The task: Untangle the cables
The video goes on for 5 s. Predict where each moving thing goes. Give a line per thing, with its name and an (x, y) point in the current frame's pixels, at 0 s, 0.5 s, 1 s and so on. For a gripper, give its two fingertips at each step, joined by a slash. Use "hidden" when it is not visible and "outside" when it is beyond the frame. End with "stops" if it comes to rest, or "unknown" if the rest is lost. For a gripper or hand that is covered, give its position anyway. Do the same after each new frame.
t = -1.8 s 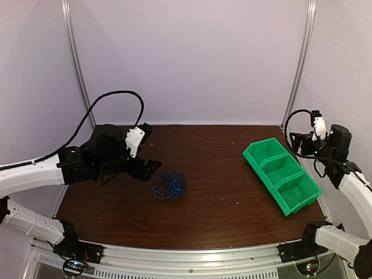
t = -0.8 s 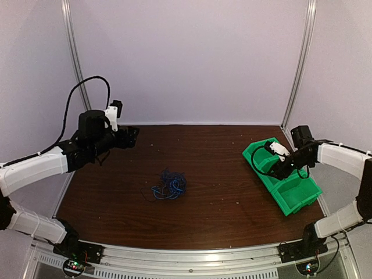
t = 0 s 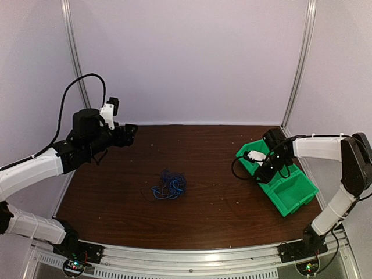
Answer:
green three-compartment bin: (277, 177) (254, 166) (247, 161) stops
dark blue cable: (173, 182) (173, 182) (173, 182) (173, 182) (173, 182) (173, 182) (173, 180) (174, 174) (181, 154) (219, 118) (239, 110)
dark blue cable: (173, 183) (173, 183) (173, 183) (173, 183) (173, 183) (173, 183) (173, 183) (174, 182) (179, 185) (185, 187) (200, 190)
light blue cable: (170, 189) (170, 189) (170, 189) (170, 189) (170, 189) (170, 189) (170, 189) (170, 189) (175, 191) (182, 195) (196, 199)
light blue cable: (173, 188) (173, 188) (173, 188) (173, 188) (173, 188) (173, 188) (173, 188) (173, 188) (177, 190) (185, 194) (199, 198)
thin dark brown cable: (166, 188) (166, 188) (166, 188) (166, 188) (166, 188) (166, 188) (166, 188) (167, 188) (171, 190) (179, 192) (193, 198)
robot's left gripper: (118, 125)/(137, 127) (119, 126)/(138, 129) (128, 136)/(146, 140) (142, 158)/(156, 163) (140, 163)/(154, 168) (140, 162)/(154, 166) (138, 160)/(151, 165) (153, 149)/(165, 157) (174, 160)/(186, 164) (163, 170)/(176, 171) (147, 172)/(160, 173)
robot's right gripper: (255, 181)/(260, 175) (238, 174)/(240, 170) (229, 161)/(235, 151) (200, 171)/(201, 163) (183, 176)/(183, 166) (180, 180)/(180, 172) (178, 170)/(179, 170) (172, 144)/(172, 144) (177, 120)/(177, 119) (246, 41)/(246, 40) (271, 41)/(271, 40)

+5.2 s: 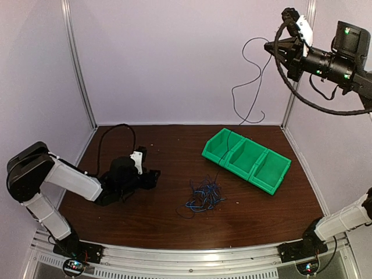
dark blue cable: (240, 114) (215, 137) (220, 136) (222, 135) (219, 132) (213, 128) (209, 147) (201, 173) (198, 176) (199, 177) (216, 146)
dark blue cable: (206, 191) (207, 193) (207, 193) (207, 193) (199, 183) (188, 170) (183, 171) (186, 172) stops
light blue cable: (202, 201) (202, 201) (202, 201) (202, 201) (191, 196) (177, 189) (168, 187) (165, 188) (164, 188) (164, 189) (172, 190)
light blue cable: (205, 199) (205, 199) (205, 199) (205, 199) (194, 195) (178, 190) (169, 188) (168, 189) (168, 189) (168, 189) (175, 190)
thin dark brown cable: (199, 201) (199, 201) (199, 201) (199, 201) (190, 194) (176, 184) (171, 190) (178, 198) (178, 199) (178, 199) (189, 191)
robot's left gripper: (147, 170)/(161, 173) (196, 162)/(206, 175) (211, 163)/(220, 172) (217, 154)/(222, 158) (216, 124)/(216, 124) (182, 72)/(182, 72) (200, 135)/(201, 135) (201, 134)/(201, 135) (201, 135)/(201, 135) (201, 139)/(201, 139) (215, 133)/(216, 133)
robot's right gripper: (264, 47)/(264, 47) (239, 82)/(239, 82) (240, 81)/(241, 80) (249, 82)/(249, 82) (255, 82)/(255, 82) (253, 85)/(253, 85) (225, 121)/(225, 120) (209, 142)/(210, 133) (201, 150)/(202, 141) (201, 146)/(201, 146) (227, 107)/(227, 107)

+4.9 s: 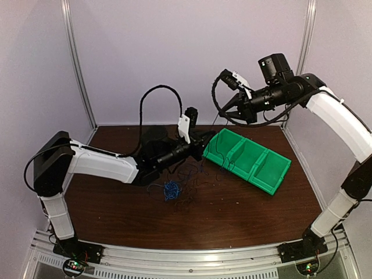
dark blue cable: (213, 157) (231, 103) (247, 104) (255, 117) (273, 126) (275, 142) (279, 151) (280, 155) (279, 157) (277, 153) (273, 162)
light blue cable: (169, 189) (186, 194) (183, 193) stops
light blue cable: (171, 190) (189, 191) (188, 190) stops
thin dark brown cable: (186, 193) (201, 181) stops
robot's left gripper: (213, 136)/(213, 136) (192, 184)/(195, 186) (181, 179)/(189, 184) (173, 159)/(185, 167) (166, 158)/(178, 165) stops
robot's right gripper: (221, 113)/(221, 112) (253, 51)/(253, 51) (257, 47)/(257, 47) (266, 72)/(266, 72) (284, 78)/(284, 78) (290, 98)/(290, 98) (296, 108)/(296, 107) (302, 110)/(302, 110) (291, 121)/(291, 121) (285, 105)/(285, 105) (278, 122)/(278, 122)

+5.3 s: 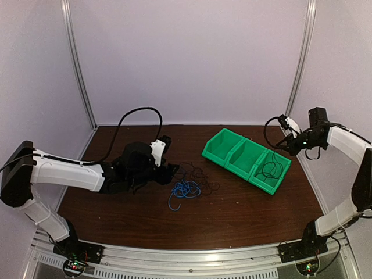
dark blue cable: (183, 174) (183, 174) (183, 174) (183, 174) (183, 174) (182, 172) (174, 159) (167, 154) (180, 121) (201, 94) (215, 92)
robot's left gripper: (165, 160)/(178, 167) (165, 161)/(178, 167) (162, 142)/(178, 148) (144, 147)/(156, 147) (141, 145)/(153, 144) (140, 142)/(151, 141) (139, 129)/(149, 133) (152, 136)/(163, 146) (182, 146)/(188, 149) (181, 155)/(186, 156) (167, 157)/(179, 158)
robot's right gripper: (277, 146)/(277, 146) (271, 161)/(271, 161) (264, 149)/(270, 141) (207, 162)/(209, 156) (207, 189)/(203, 176) (199, 187)/(198, 184) (171, 143)/(172, 142) (168, 122)/(168, 122) (185, 92)/(185, 92) (242, 51)/(242, 51) (266, 38)/(266, 38)

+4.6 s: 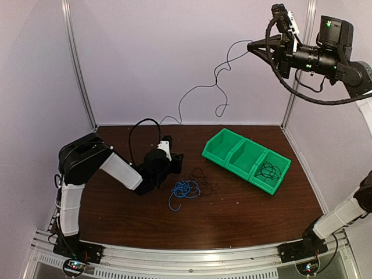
dark blue cable: (208, 89) (218, 93) (237, 103) (246, 116) (264, 89) (276, 98) (287, 113) (282, 131) (278, 152) (274, 164) (270, 167)
robot's left gripper: (175, 155)/(183, 155) (166, 156)/(179, 160) (181, 148)/(189, 164) (168, 127)/(178, 145) (153, 137)/(166, 148) (148, 133)/(163, 144) (147, 133)/(161, 144) (146, 131)/(160, 142) stops
robot's right gripper: (248, 47)/(248, 47) (274, 36)/(274, 36) (268, 54)/(268, 54) (262, 65)/(262, 65) (286, 31)/(286, 31) (298, 41)/(299, 41) (308, 66)/(308, 66) (300, 79)/(300, 79) (295, 121)/(295, 121) (279, 146)/(280, 146) (267, 156)/(267, 156)

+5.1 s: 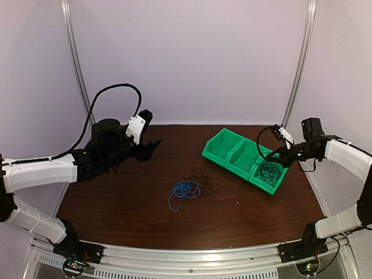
light blue cable: (183, 192) (183, 192) (183, 192) (183, 192) (183, 192) (183, 192) (182, 194) (177, 186) (169, 175) (147, 137) (92, 62)
light blue cable: (187, 189) (187, 189) (187, 189) (187, 189) (187, 189) (187, 189) (188, 189) (187, 188) (186, 189) (174, 195) (174, 194)
thin dark brown cable: (201, 181) (201, 181) (201, 181) (201, 181) (201, 181) (201, 181) (201, 181) (202, 184) (201, 186) (194, 186) (193, 187)
robot's left gripper: (146, 130)/(160, 141) (146, 130)/(161, 141) (151, 134)/(164, 146) (158, 139)/(171, 149) (159, 168)/(170, 174) (162, 196)/(171, 198) (173, 201)/(174, 201) (164, 177)/(164, 177) (154, 158)/(154, 158) (126, 87)/(126, 87) (71, 19)/(71, 18)
robot's right gripper: (268, 157)/(268, 157) (276, 160)/(276, 160) (271, 163)/(279, 158) (266, 136)/(273, 129) (212, 168)/(215, 161) (199, 183)/(201, 174) (201, 187)/(203, 178) (190, 191)/(188, 174) (170, 181)/(170, 171) (166, 191)/(167, 188) (175, 189)/(176, 186)

